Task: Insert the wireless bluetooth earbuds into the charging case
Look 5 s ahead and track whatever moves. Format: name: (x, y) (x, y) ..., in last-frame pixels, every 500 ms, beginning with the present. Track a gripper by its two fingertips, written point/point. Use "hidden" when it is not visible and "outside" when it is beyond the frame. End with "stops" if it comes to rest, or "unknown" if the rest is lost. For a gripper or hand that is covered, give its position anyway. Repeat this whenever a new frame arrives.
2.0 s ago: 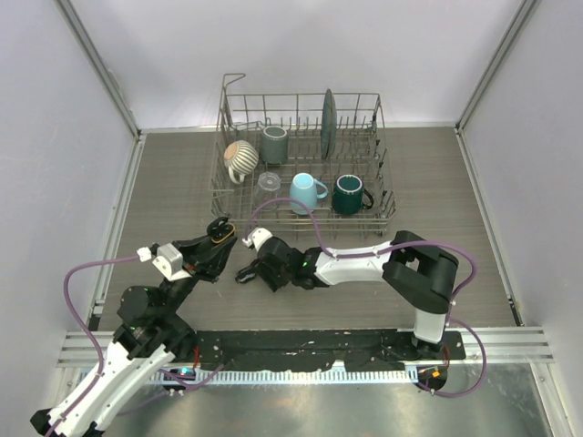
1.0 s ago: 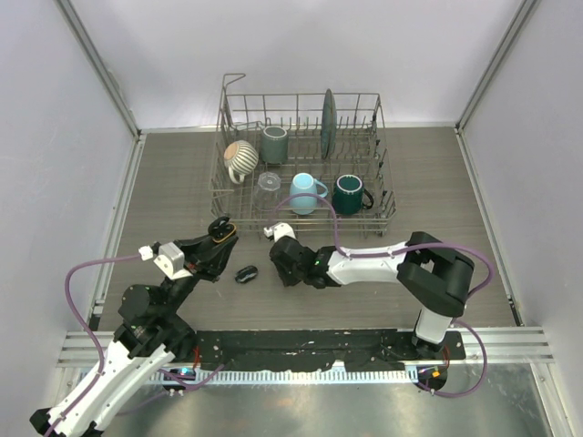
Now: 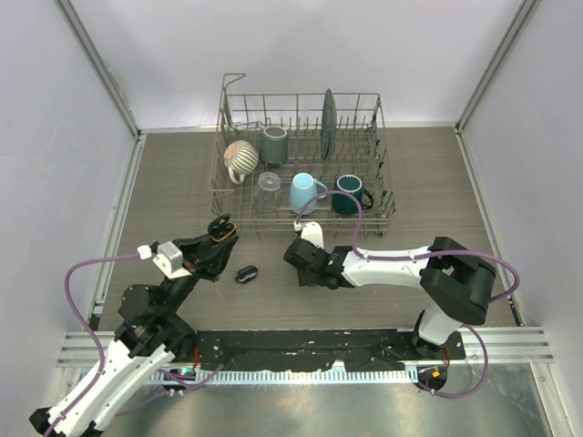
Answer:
black charging case with gold trim: (221, 229) (222, 229) (223, 229) (223, 229) (226, 226) (237, 221) stops
robot's left gripper: (229, 227)/(236, 233) (229, 227)/(236, 233) (230, 227)/(237, 233) (230, 227)/(237, 233) (232, 225)/(239, 231) (245, 220)/(251, 226) (248, 221)/(254, 228) stops
robot's right gripper: (303, 275)/(313, 273) (303, 277)/(311, 274) (303, 276)/(310, 273) (304, 275)/(309, 273) (294, 240)/(300, 239) (273, 212)/(278, 209) (243, 219)/(248, 215) (233, 220)/(238, 215) stops

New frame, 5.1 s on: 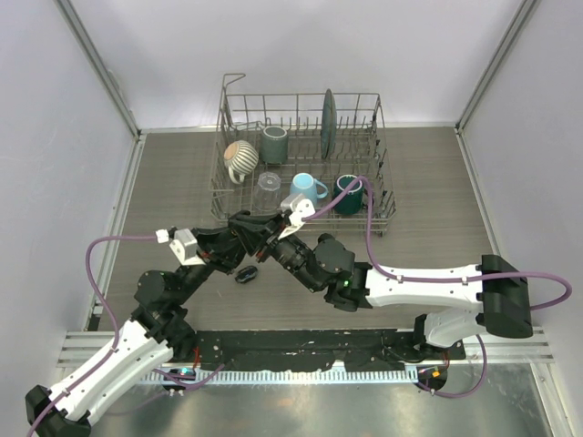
black charging case with gold trim: (239, 222) (238, 221) (239, 221) (239, 221) (239, 221) (239, 221) (241, 222) (248, 225) (257, 230) (262, 233) (264, 236)
robot's left gripper: (249, 222)/(255, 229) (247, 221)/(253, 228) (248, 222)/(254, 228) (248, 222)/(254, 228) (248, 222)/(254, 228) (248, 222)/(254, 229) (249, 222)/(254, 229) (256, 226)/(261, 233) (266, 231)/(271, 239) (269, 233)/(274, 241) (272, 237)/(276, 246)
robot's right gripper: (232, 220)/(238, 215) (235, 222)/(240, 217) (233, 220)/(239, 215) (235, 219)/(241, 215) (236, 217)/(247, 210) (230, 221)/(249, 207) (249, 207)/(273, 194) (268, 187)/(292, 182) (257, 206)/(277, 199) (256, 210)/(274, 203) (255, 212)/(272, 205)

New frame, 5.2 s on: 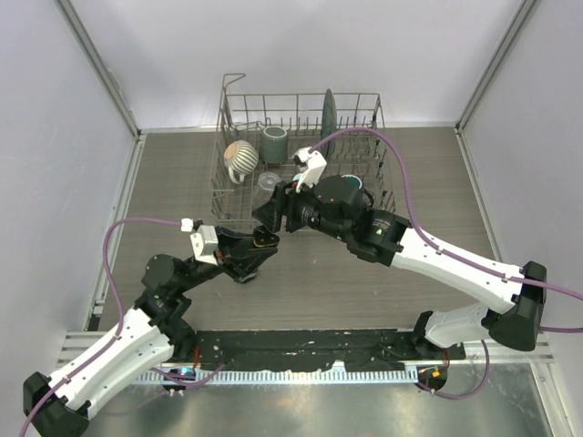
black charging case with gold trim: (265, 237) (263, 235) (261, 233) (261, 227) (262, 224) (267, 239) (274, 257) (283, 272) (292, 277) stops
robot's left gripper: (273, 238)/(276, 246) (271, 236)/(275, 244) (269, 232)/(273, 239) (270, 226)/(275, 232) (271, 225)/(275, 230) (271, 242)/(275, 245) (273, 261)/(277, 262) (287, 282)/(292, 282) (293, 284)/(298, 282) (283, 282)/(303, 276) (262, 242)/(288, 239)
robot's right gripper: (254, 213)/(271, 206) (249, 218)/(264, 210) (248, 222)/(262, 214) (264, 211)/(283, 204) (306, 195)/(327, 197) (321, 189)/(343, 194) (320, 194)/(341, 198) (322, 199)/(342, 205) (322, 200)/(343, 206) (333, 201)/(353, 207) (356, 212)/(380, 218)

